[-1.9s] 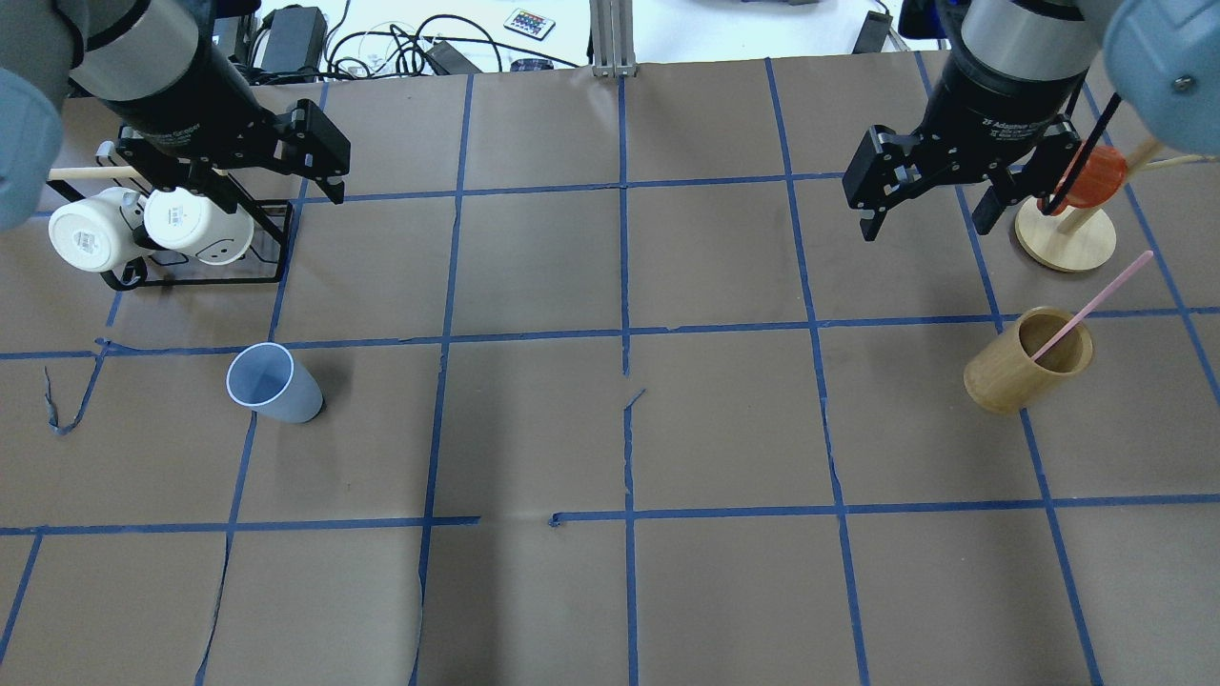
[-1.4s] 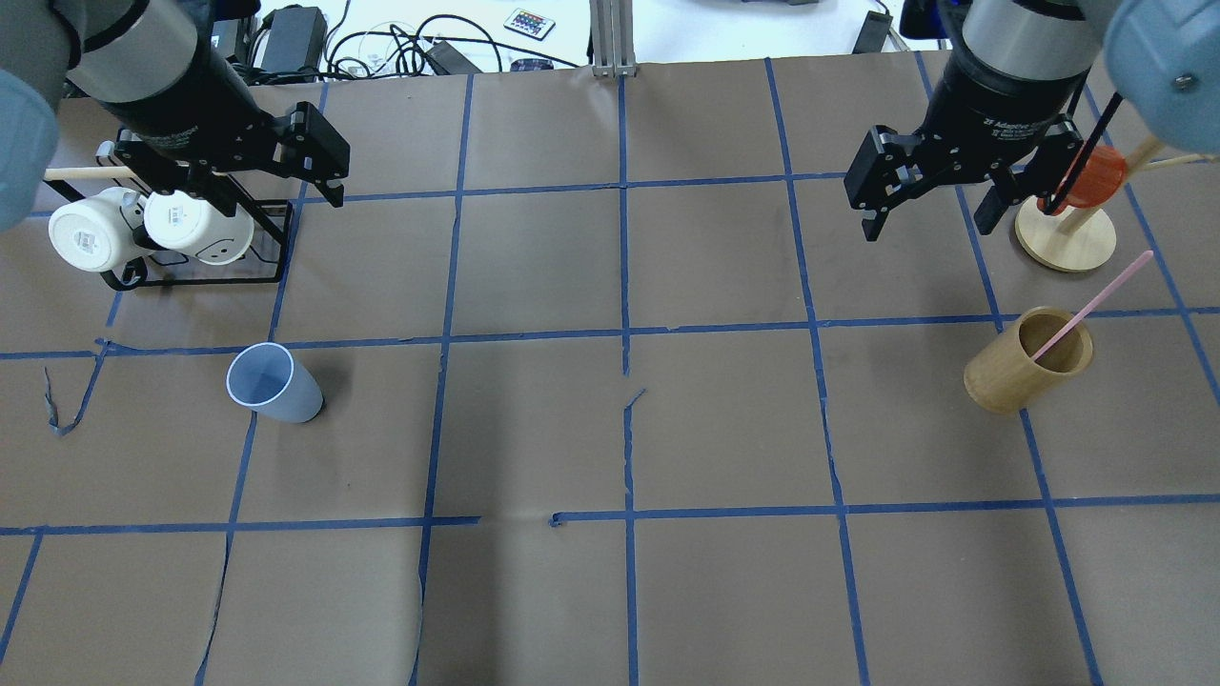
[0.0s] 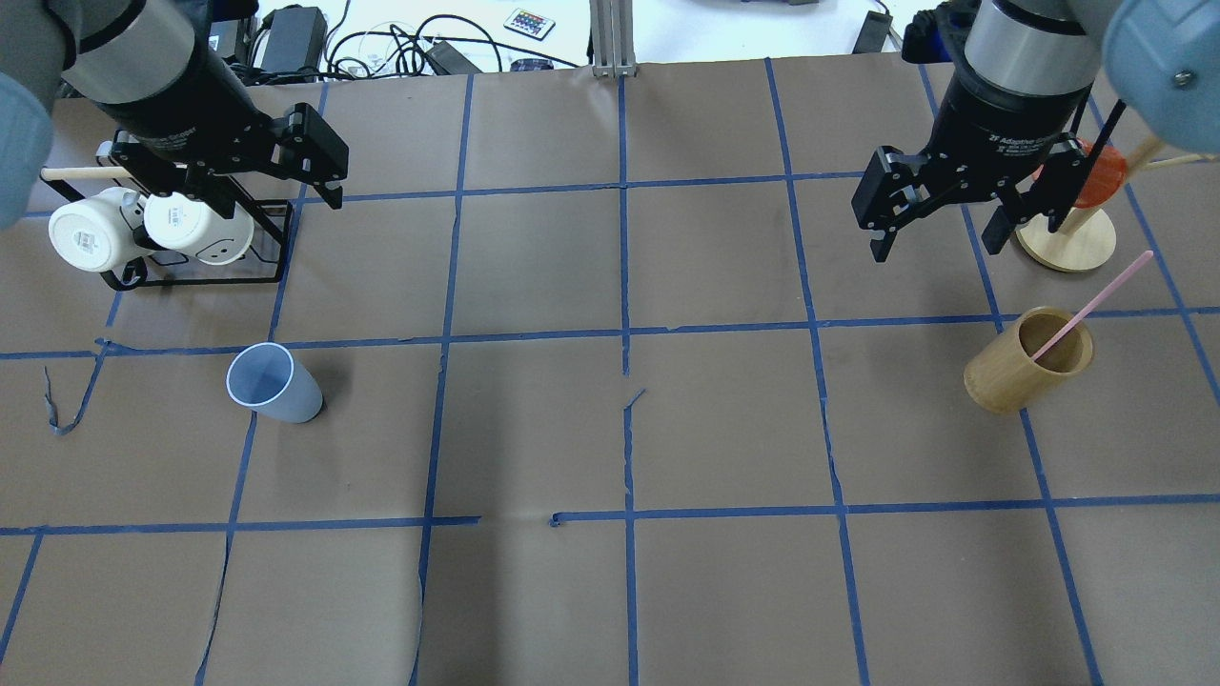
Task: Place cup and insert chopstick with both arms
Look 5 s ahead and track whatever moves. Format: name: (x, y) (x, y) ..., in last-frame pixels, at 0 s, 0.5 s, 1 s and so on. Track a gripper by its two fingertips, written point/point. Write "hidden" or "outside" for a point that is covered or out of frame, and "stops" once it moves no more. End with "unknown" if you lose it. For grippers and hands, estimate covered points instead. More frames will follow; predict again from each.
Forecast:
light blue cup: (274, 383) (274, 383) (274, 383) (274, 383) (274, 383) (274, 383) (279, 384) (288, 385) (334, 357) (460, 328) (544, 353)
robot's left gripper: (235, 210)/(334, 199) (235, 210)/(334, 200) (225, 216)/(323, 210) (134, 283)/(222, 287) (139, 357)/(212, 357) (173, 384)/(239, 380) (197, 402)/(256, 396) (249, 401)/(259, 399) (278, 371)/(282, 370) (429, 336)/(433, 335) (541, 376)/(545, 374)
robot's right gripper: (881, 253)/(984, 247) (878, 255)/(980, 249) (885, 258)/(983, 247) (990, 266)/(1075, 235) (1075, 306)/(1135, 256) (1087, 306)/(1118, 245) (1092, 298)/(1102, 232) (1120, 316)/(1122, 252) (1150, 326)/(1150, 272) (1149, 319)/(1149, 280) (1149, 315)/(1149, 291)

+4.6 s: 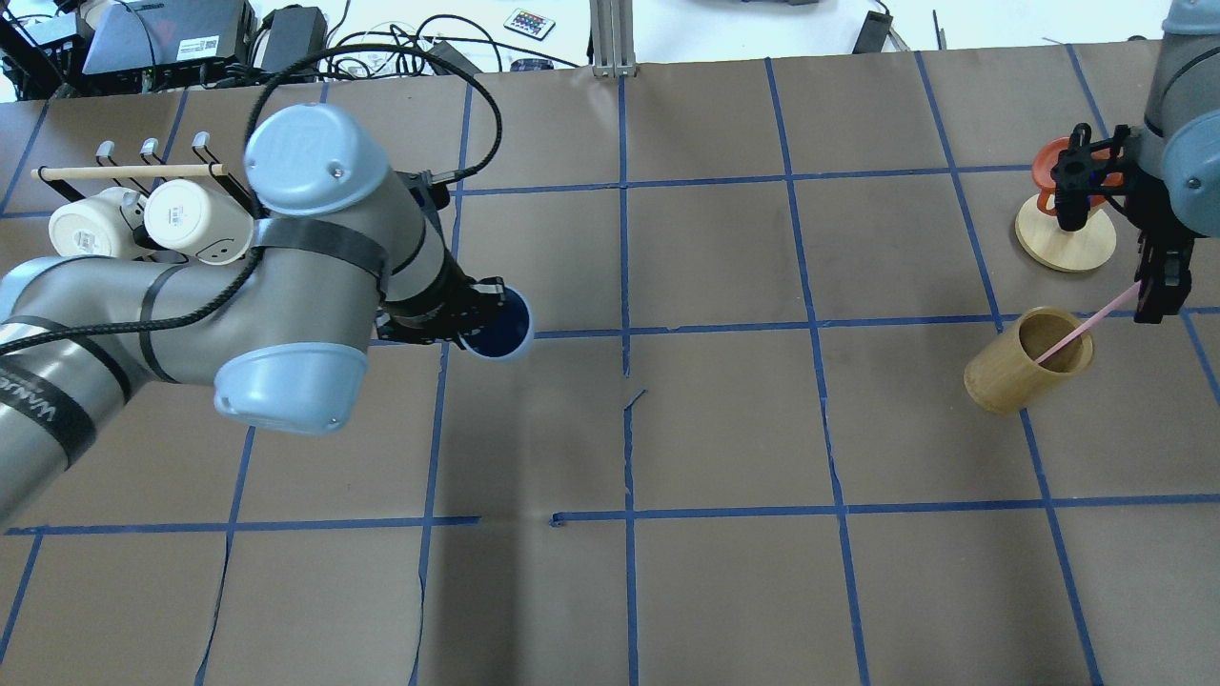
light blue cup: (494, 322) (558, 361) (606, 391) (616, 405) stops
pink chopstick: (1079, 330) (1084, 332) (1096, 332) (1096, 350) (1096, 353) (1096, 353) (1096, 353) (1096, 353) (1096, 353) (1095, 347) (1095, 341)
robot's left gripper: (460, 339)/(464, 338) (552, 386)/(556, 384) (575, 407)/(579, 406) (586, 420)/(590, 419) (585, 426)/(594, 424) (562, 415)/(616, 401) (475, 335)/(554, 313) (354, 270)/(442, 250) (249, 235)/(343, 225) (207, 204)/(305, 205) (195, 186)/(296, 187)
robot's right gripper: (1149, 319)/(1149, 281) (1149, 312)/(1149, 296) (1150, 311)/(1150, 306) (1153, 310)/(1152, 304) (1148, 326)/(1146, 287) (1138, 354)/(1135, 295) (1126, 374)/(1126, 319) (1131, 375)/(1132, 324) (1145, 377)/(1147, 333) (1150, 363)/(1151, 347) (1155, 352)/(1155, 347)

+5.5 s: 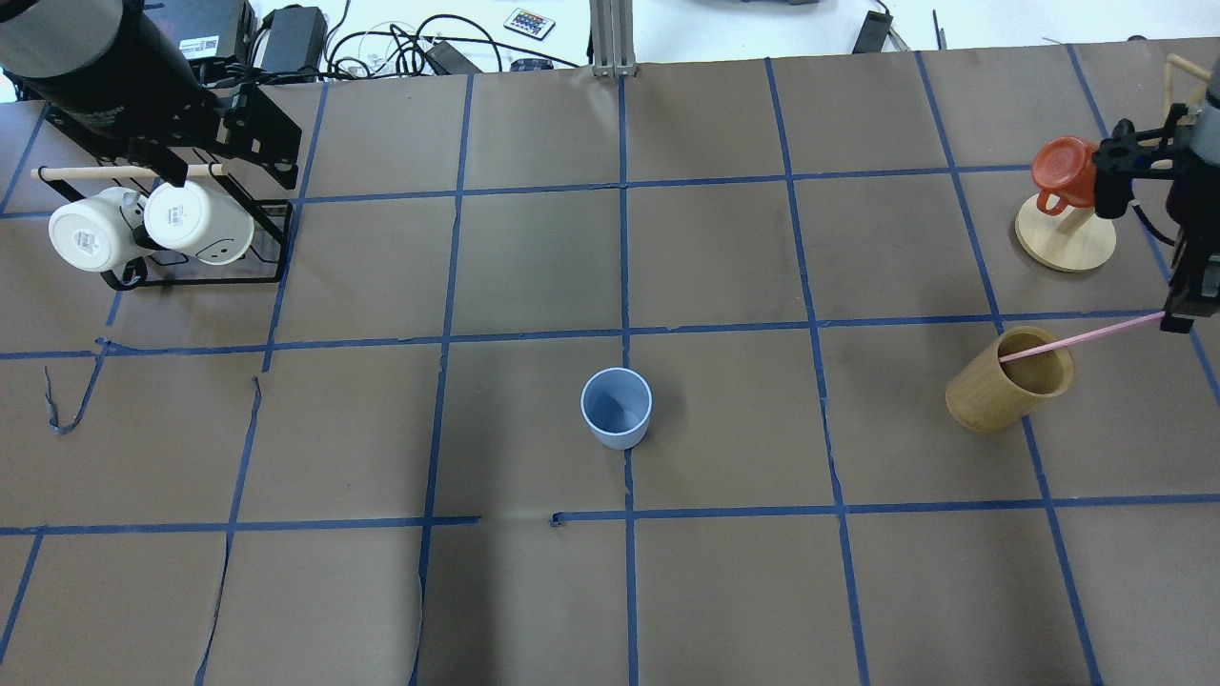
pink chopstick: (1094, 335) (1118, 288) (1058, 257) (934, 241) (786, 247) (660, 263) (613, 291) (597, 334) (598, 341) (601, 344) (602, 351)
robot's right gripper: (1173, 329)/(1173, 324) outside (1218, 248)/outside (988, 252)/(996, 250) (783, 275)/(792, 277) (646, 266)/(653, 272) (589, 287)/(594, 293) (577, 318)/(582, 324) (578, 322)/(583, 328) stops

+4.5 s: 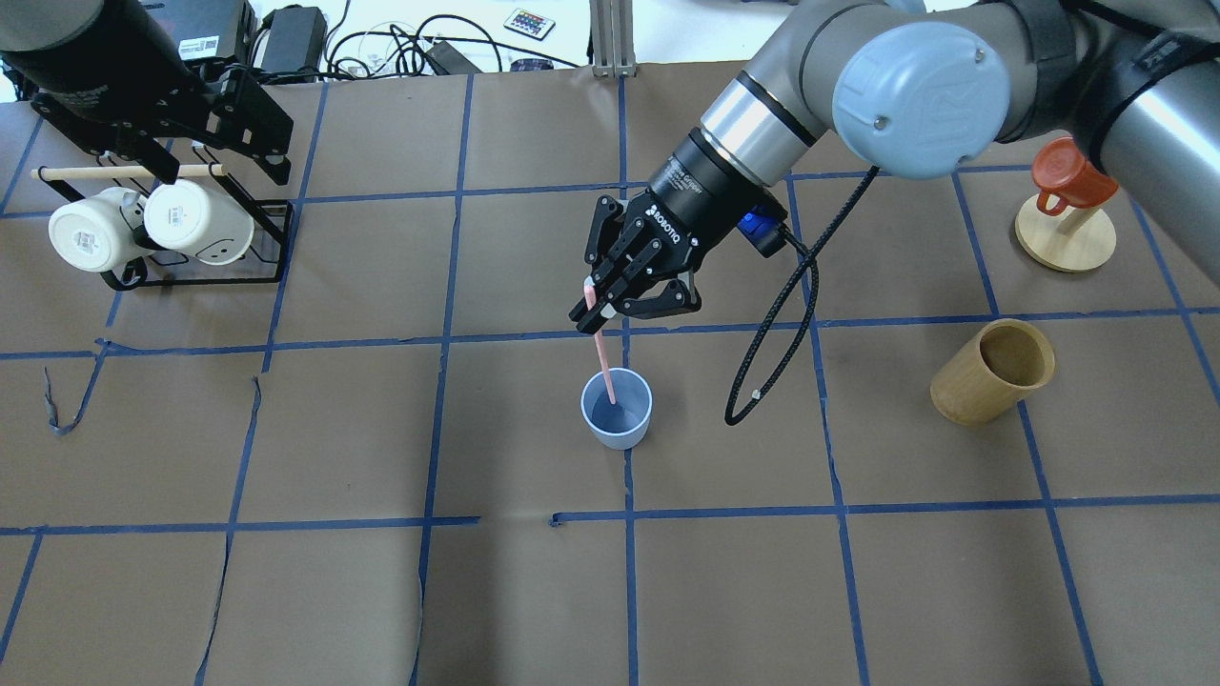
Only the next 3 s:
robot's right gripper: (580, 322)/(584, 328) (583, 325)/(588, 332) (577, 285)/(617, 344) (628, 238)/(684, 307) (714, 203)/(788, 253) (822, 194)/(911, 203) (864, 191)/(960, 183)

